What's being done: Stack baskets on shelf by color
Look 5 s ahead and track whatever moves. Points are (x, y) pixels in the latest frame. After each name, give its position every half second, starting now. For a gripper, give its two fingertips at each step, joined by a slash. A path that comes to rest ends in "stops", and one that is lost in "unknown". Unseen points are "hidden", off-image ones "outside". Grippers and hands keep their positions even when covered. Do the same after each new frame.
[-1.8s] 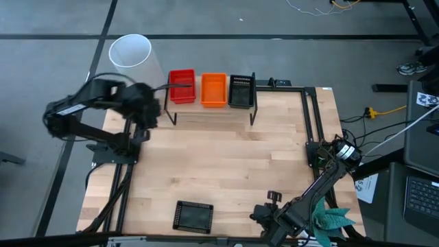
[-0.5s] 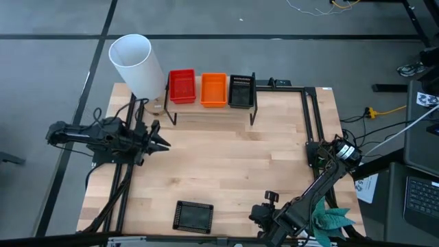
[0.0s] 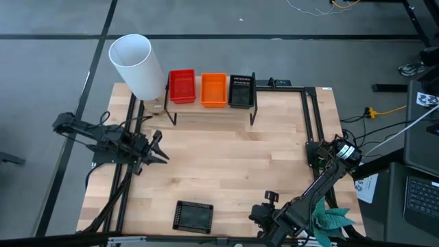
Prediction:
black plastic basket: (193, 217) (193, 217) (193, 217) (193, 217) (193, 217) (193, 217) (194, 212) (196, 205) (211, 183) (227, 155) (236, 123)
robot's right gripper: (257, 218)/(258, 213) (248, 218)/(249, 212) (243, 214)/(243, 209) (227, 220)/(224, 215) (216, 220)/(213, 216) (214, 218)/(211, 215) (214, 217)/(210, 215) (212, 215)/(211, 214) (220, 202)/(220, 202) (229, 174)/(229, 174) (239, 142)/(239, 142)

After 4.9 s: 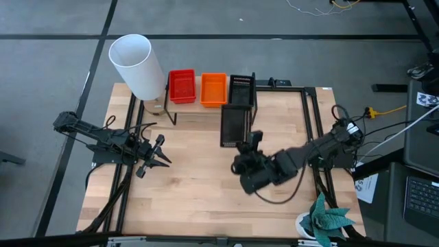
black plastic basket: (235, 126) (238, 112) (241, 97) (244, 86) (246, 85) (248, 85) (245, 88) (243, 91) stops
robot's right gripper: (237, 146)/(237, 146) (247, 120)/(247, 120) (251, 101)/(251, 101) (245, 102)/(245, 102) (246, 101)/(246, 101) (248, 101)/(249, 101) (248, 102)/(249, 100) (244, 107)/(245, 102) (242, 107)/(242, 102) (246, 110)/(247, 105) (246, 97)/(248, 92)

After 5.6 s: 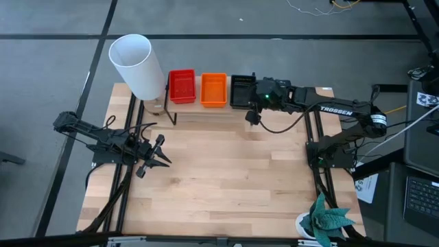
robot's left gripper: (172, 163)/(170, 166) (171, 163)/(170, 166) (178, 143)/(177, 146) (178, 140)/(178, 142) stops
robot's right gripper: (246, 102)/(248, 97) (241, 131)/(242, 125) (244, 153)/(245, 147) (248, 165)/(248, 159) (251, 172)/(251, 166) (251, 170)/(251, 163) (253, 172)/(254, 166) (258, 184)/(257, 179) (260, 166)/(259, 161) (273, 159)/(272, 154) (280, 157)/(279, 151)

